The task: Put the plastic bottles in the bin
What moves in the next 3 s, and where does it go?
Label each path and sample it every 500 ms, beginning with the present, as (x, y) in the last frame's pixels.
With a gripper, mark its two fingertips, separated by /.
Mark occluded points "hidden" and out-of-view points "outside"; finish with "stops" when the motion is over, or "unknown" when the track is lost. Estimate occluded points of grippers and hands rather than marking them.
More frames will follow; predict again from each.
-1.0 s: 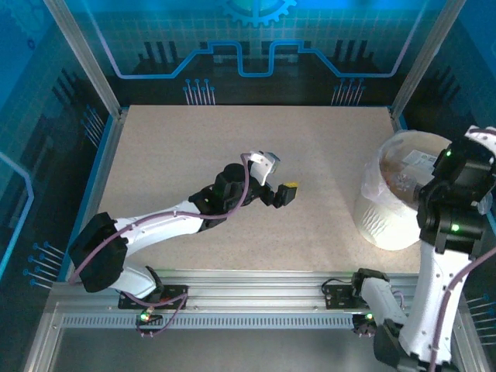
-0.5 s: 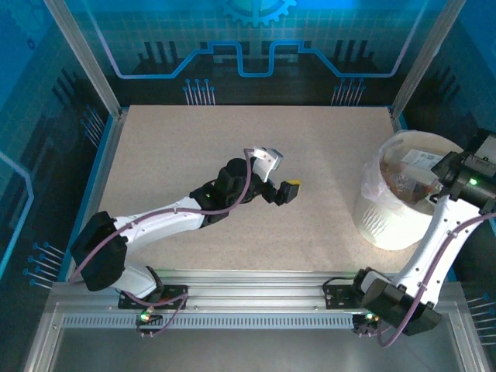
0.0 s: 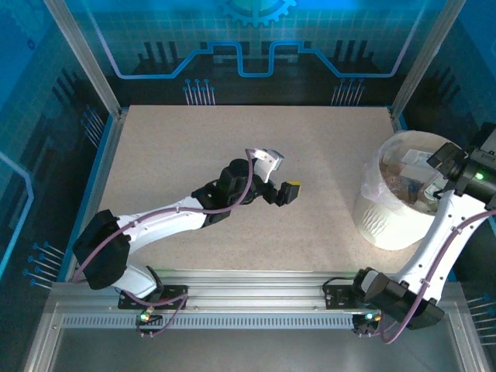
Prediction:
robot's left gripper: (277, 166)/(298, 183) (277, 166)/(298, 183) (273, 164)/(295, 181) (202, 145)/(234, 148) (136, 172)/(167, 163) (132, 190)/(159, 180) (154, 177)/(180, 173)
robot's right gripper: (445, 161)/(476, 186) (446, 171)/(458, 180) (435, 162)/(454, 174) (375, 134)/(401, 139) (300, 153)/(327, 143) (306, 179)/(331, 172) (316, 174)/(341, 168)

